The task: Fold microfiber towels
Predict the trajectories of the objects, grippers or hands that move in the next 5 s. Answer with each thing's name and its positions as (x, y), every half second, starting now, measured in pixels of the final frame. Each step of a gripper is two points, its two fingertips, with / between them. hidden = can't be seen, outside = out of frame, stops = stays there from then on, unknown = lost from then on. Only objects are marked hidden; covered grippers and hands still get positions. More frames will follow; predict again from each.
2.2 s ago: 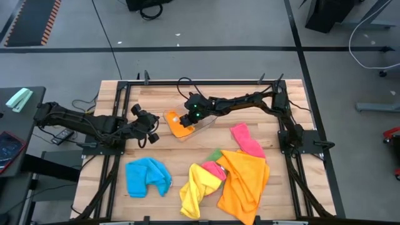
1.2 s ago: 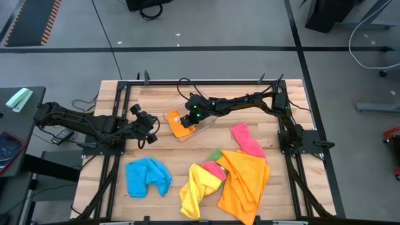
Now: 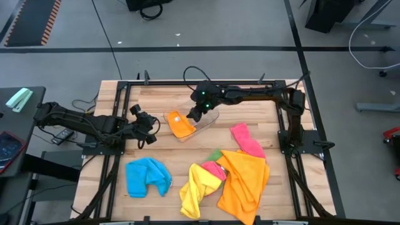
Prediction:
robot's left gripper: (157, 118)/(157, 119) (157, 118)/(158, 119) (157, 118)/(158, 119) (157, 118)/(158, 119) (165, 117)/(165, 117) (181, 116)/(181, 116) (193, 119)/(193, 119) (189, 123)/(189, 124) (186, 127)/(186, 127) (188, 134)/(188, 134) (186, 134)/(186, 134)
robot's right gripper: (186, 119)/(190, 114) (177, 123)/(177, 118) (181, 123)/(181, 121) (183, 124)/(183, 123) (187, 115)/(187, 113) (210, 117)/(211, 116) (226, 126)/(226, 125) (231, 134)/(231, 133) stops

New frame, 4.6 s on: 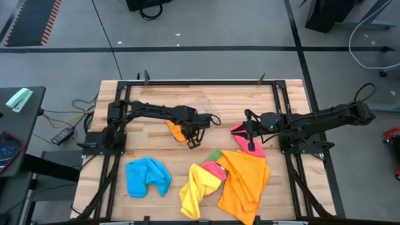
robot's left gripper: (190, 135)/(190, 135) (186, 134)/(186, 134) (188, 132)/(187, 133) (187, 126)/(187, 126) (187, 130)/(187, 130) (180, 122)/(180, 122) (177, 121)/(177, 121) (188, 125)/(188, 126) (187, 130)/(188, 130) (186, 139)/(186, 139) (187, 137)/(187, 137)

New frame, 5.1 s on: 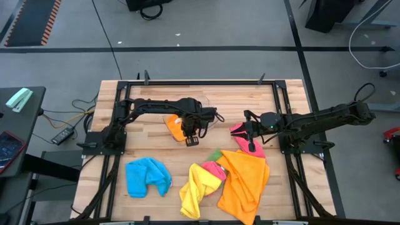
robot's left gripper: (188, 135)/(188, 135) (186, 132)/(186, 133) (190, 130)/(190, 131) (187, 147)/(187, 148) (191, 150)/(191, 151) (191, 163)/(191, 164) (198, 168)/(198, 169) (206, 153)/(206, 154) (207, 146)/(207, 147) (206, 146)/(206, 147) (204, 139)/(204, 139)
robot's right gripper: (231, 135)/(230, 133) (231, 135)/(230, 133) (231, 135)/(231, 133) (231, 136)/(231, 134) (231, 134)/(230, 132) (231, 136)/(230, 134) (229, 151)/(228, 149) (231, 169)/(229, 166) (227, 171)/(223, 163) (225, 167)/(223, 165) (229, 154)/(229, 154)

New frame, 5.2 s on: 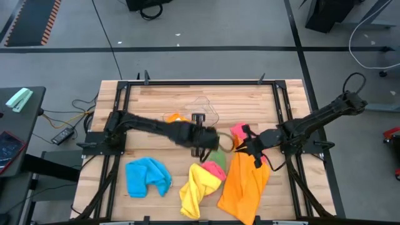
folded orange towel with white tag: (180, 127) (180, 127) (180, 127) (178, 124) (174, 119) (172, 116) stops
clear plastic container: (191, 119) (191, 119) (191, 119) (189, 117) (185, 112) (182, 109) stops
orange microfiber towel: (248, 165) (248, 164) (248, 163) (248, 163) (248, 163) (243, 160) (238, 154) (235, 149) (231, 148) stops
robot's left gripper: (204, 131)/(204, 131) (206, 108)/(207, 112) (192, 106)/(193, 109) (183, 107)/(183, 108) (177, 101)/(177, 102) (179, 101)/(179, 101) (194, 113)/(194, 115) (213, 118)/(213, 122) (224, 124)/(222, 132) (230, 125)/(228, 134) (229, 127)/(229, 127)
robot's right gripper: (234, 151)/(233, 151) (237, 150)/(237, 149) (237, 148)/(237, 147) (237, 148)/(237, 147) (237, 148)/(237, 147) (233, 144)/(233, 143) (231, 119)/(231, 119) (231, 131)/(231, 131) (229, 137)/(229, 136) (229, 134)/(229, 133) (228, 133)/(228, 133)

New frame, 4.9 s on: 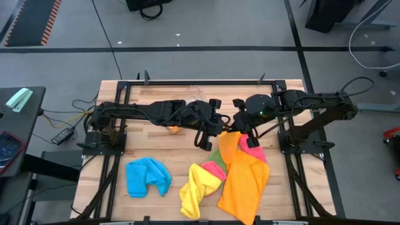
orange microfiber towel: (231, 148) (230, 147) (229, 146) (229, 146) (231, 145) (231, 145) (231, 145) (230, 145) (230, 144) (234, 139) (240, 133)
robot's left gripper: (229, 126)/(229, 128) (227, 116)/(227, 116) (225, 116)/(225, 116) (223, 115)/(223, 116) (221, 115)/(221, 116) (221, 115)/(222, 116) (221, 116)/(221, 116) (221, 116)/(221, 116) (220, 116)/(220, 116) (222, 114)/(222, 115) (224, 113)/(224, 114)
robot's right gripper: (228, 133)/(228, 133) (230, 143)/(228, 140) (227, 149)/(226, 146) (233, 155)/(233, 153) (238, 160)/(237, 158) (237, 157)/(237, 155) (236, 159)/(235, 154) (236, 156)/(236, 156) (238, 154)/(238, 154) (251, 143)/(251, 143) (261, 125)/(261, 124)

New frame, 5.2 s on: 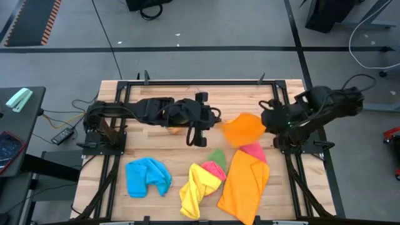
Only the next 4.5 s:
orange microfiber towel: (242, 130) (237, 115) (234, 106) (233, 106) (233, 115) (236, 124) (237, 124) (237, 120) stops
robot's left gripper: (221, 121)/(221, 122) (215, 109)/(215, 109) (221, 54)/(222, 54) (214, 91)/(214, 92) (211, 134)/(211, 135) (212, 146)/(212, 147) (217, 115)/(217, 116) (217, 100)/(217, 101) (218, 94)/(218, 96) (218, 96)/(217, 104)
robot's right gripper: (263, 133)/(263, 133) (262, 126)/(262, 126) (268, 59)/(268, 59) (257, 99)/(257, 98) (258, 143)/(258, 143) (260, 161)/(260, 160) (266, 132)/(266, 131) (269, 116)/(269, 116) (266, 112)/(267, 111) (271, 116)/(273, 110)

